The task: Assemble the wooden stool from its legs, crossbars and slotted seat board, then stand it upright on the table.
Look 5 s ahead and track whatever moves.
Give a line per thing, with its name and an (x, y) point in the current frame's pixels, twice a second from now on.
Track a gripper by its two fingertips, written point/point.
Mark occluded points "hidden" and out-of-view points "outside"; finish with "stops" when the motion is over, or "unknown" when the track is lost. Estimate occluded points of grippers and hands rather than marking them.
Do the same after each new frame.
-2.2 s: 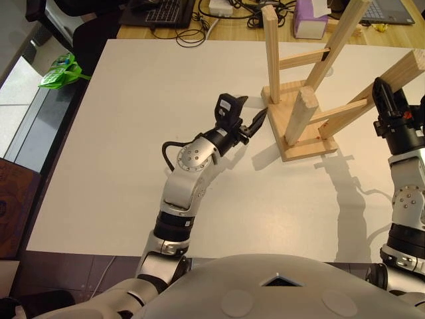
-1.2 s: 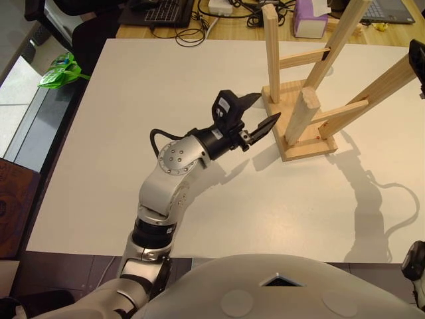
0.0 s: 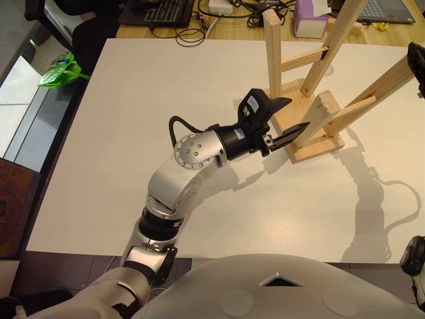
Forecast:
left gripper: (292, 100)/(309, 122) (297, 92)/(315, 115) (315, 99)/(333, 123) (320, 85)/(341, 105) (323, 85)/(344, 103) (329, 88)/(348, 108) (331, 89)/(350, 109) (329, 90)/(346, 111) (327, 87)/(345, 107) (326, 78)/(344, 99) (325, 69)/(341, 91)
right gripper: (412, 43)/(424, 48) (410, 45)/(424, 50) (408, 43)/(424, 49) (406, 44)/(424, 49) (409, 44)/(424, 49) (415, 45)/(424, 51) (417, 48)/(424, 53) (416, 49)/(424, 54) (406, 52)/(424, 53) outside outside

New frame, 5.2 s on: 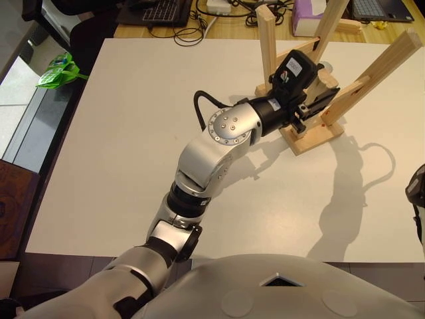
right gripper: outside (370, 44)/(406, 40) (388, 18)/(418, 16) (377, 35)/(408, 30) (350, 73)/(385, 62) (331, 84)/(354, 69) (347, 55)/(371, 44) (379, 15)/(412, 12) (354, 52)/(380, 42) (329, 88)/(348, 72) (350, 6)/(394, 0)

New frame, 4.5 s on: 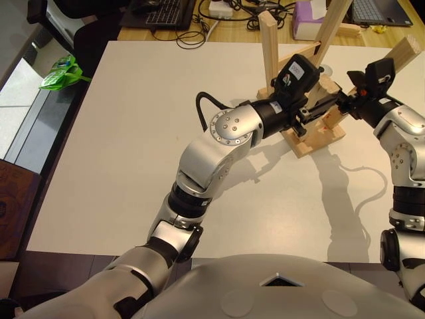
wooden stool: (319, 85) (319, 82) (319, 83) (319, 83) (319, 83) (320, 83) (316, 85) (295, 102) (271, 134) (268, 135) (270, 130)
left gripper: (324, 69)/(341, 92) (325, 66)/(346, 88) (289, 0)/(335, 0) outside outside outside outside outside outside outside outside
right gripper: (329, 88)/(348, 72) (350, 6)/(394, 0) (355, 80)/(397, 49) (305, 141)/(337, 122) (289, 144)/(320, 127) (288, 134)/(315, 122) (296, 135)/(310, 130) (293, 152)/(305, 145) (283, 184)/(296, 175) (286, 195)/(298, 178) (318, 203)/(322, 179)

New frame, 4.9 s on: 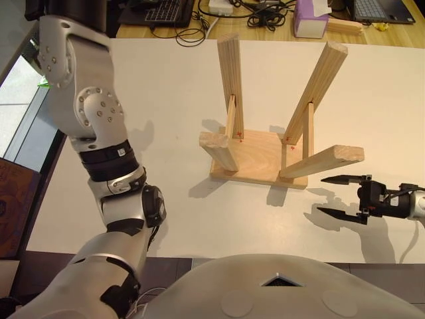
wooden stool: (270, 130) (269, 130) (269, 130) (269, 130) (269, 130) (269, 130) (269, 130) (271, 125) (272, 116) (275, 104) (276, 97)
left gripper: outside outside (188, 154)/(194, 160) (195, 161)/(199, 166) (201, 168)/(203, 171) (206, 171)/(206, 173) (209, 170)/(209, 173) (209, 167)/(210, 170) (209, 162)/(209, 165) (207, 154)/(208, 156) (206, 145)/(207, 148)
right gripper: (317, 208)/(321, 180) (324, 184)/(327, 172) (326, 172)/(327, 169) (318, 177)/(319, 174) (310, 182)/(311, 179) (307, 184)/(307, 181) (306, 185)/(307, 181) (307, 182)/(308, 179) (309, 178)/(309, 175) (312, 171)/(313, 169) (315, 165)/(315, 162)

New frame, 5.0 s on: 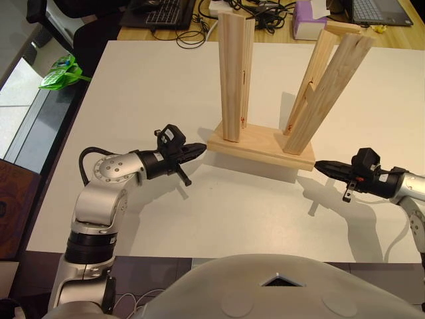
wooden stool: (276, 97) (277, 93) (277, 92) (276, 94) (274, 99) (271, 105) (274, 103) stops
left gripper: (206, 145)/(207, 148) (206, 138)/(206, 141) (205, 131)/(206, 134) (205, 124)/(206, 127) (203, 120)/(205, 124) (201, 116)/(204, 122) (209, 113)/(210, 117) (185, 98)/(186, 101) (197, 124)/(198, 127) (219, 147)/(220, 150) (219, 146)/(220, 148)
right gripper: (315, 165)/(315, 162) (317, 158)/(318, 154) (321, 151)/(322, 148) (325, 144)/(325, 141) (325, 143)/(327, 137) (325, 142)/(328, 134) (332, 129)/(334, 124) (350, 125)/(352, 121) (339, 142)/(340, 139) (316, 154)/(317, 150) (310, 154)/(311, 150)

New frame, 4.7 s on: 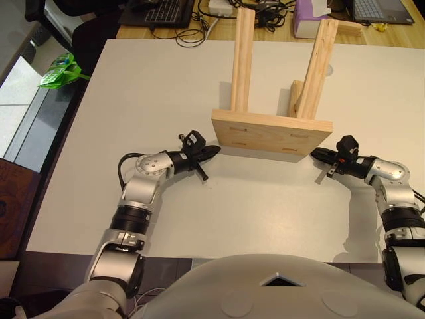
wooden stool: (275, 101) (274, 101) (274, 101) (274, 102) (277, 96) (281, 90) (283, 78) (283, 72) (283, 66) (284, 60) (284, 59)
left gripper: (220, 147)/(220, 150) (219, 145)/(219, 148) (218, 143)/(218, 146) (216, 142)/(217, 144) (215, 138)/(216, 140) (214, 134)/(215, 136) (209, 115)/(210, 118) (205, 102)/(206, 106) (201, 94)/(202, 97) (199, 81)/(199, 85) (199, 71)/(200, 75)
right gripper: (310, 154)/(311, 150) (310, 154)/(311, 150) (309, 154)/(311, 150) (309, 154)/(310, 150) (315, 151)/(316, 148) (321, 149)/(323, 146) (325, 144)/(327, 140) (330, 135)/(332, 131) (335, 123)/(337, 119) (341, 113)/(343, 109) (346, 105)/(349, 100)

